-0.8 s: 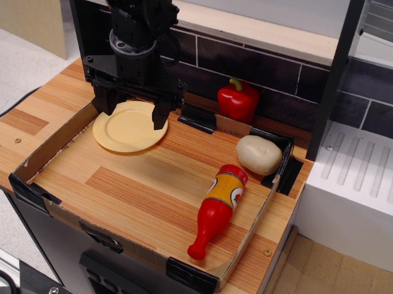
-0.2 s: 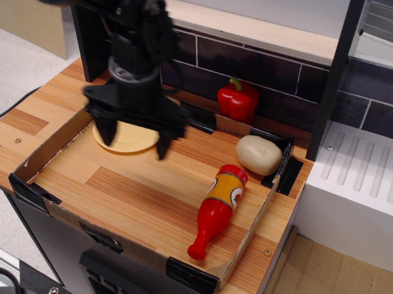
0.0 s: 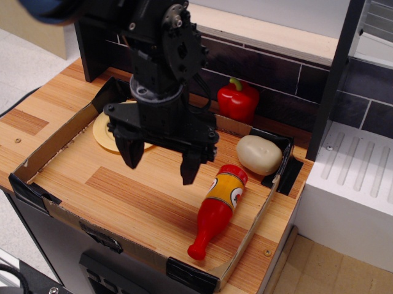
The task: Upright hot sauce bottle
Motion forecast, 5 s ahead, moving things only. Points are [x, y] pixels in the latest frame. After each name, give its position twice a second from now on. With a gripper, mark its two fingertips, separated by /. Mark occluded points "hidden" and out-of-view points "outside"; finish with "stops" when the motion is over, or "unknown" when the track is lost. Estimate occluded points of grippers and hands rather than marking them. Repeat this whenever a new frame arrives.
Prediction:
red hot sauce bottle: [218, 207] [218, 207] [218, 207] [218, 207] [215, 202] [206, 190] [185, 173] [153, 165] [129, 155] [122, 146] [126, 144]
black robot gripper: [133, 168]/[187, 184] [157, 218]/[216, 234] [165, 245]/[223, 261] [175, 255]/[222, 269] [180, 255]/[216, 263] [178, 244]/[205, 249] [158, 214]/[187, 216] [126, 179]/[156, 176] [106, 155]/[134, 148] [100, 139]/[125, 129] [102, 133]/[126, 121]

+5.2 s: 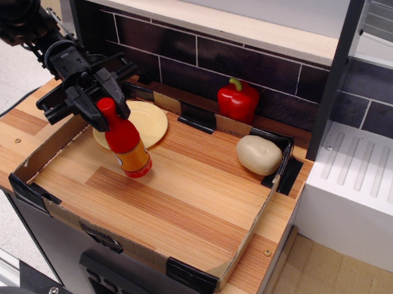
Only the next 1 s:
red hot sauce bottle: [127, 143] [128, 152] [130, 153]
black robot gripper: [103, 131]/[126, 118] [89, 137]/[130, 116] [81, 141]/[133, 113]

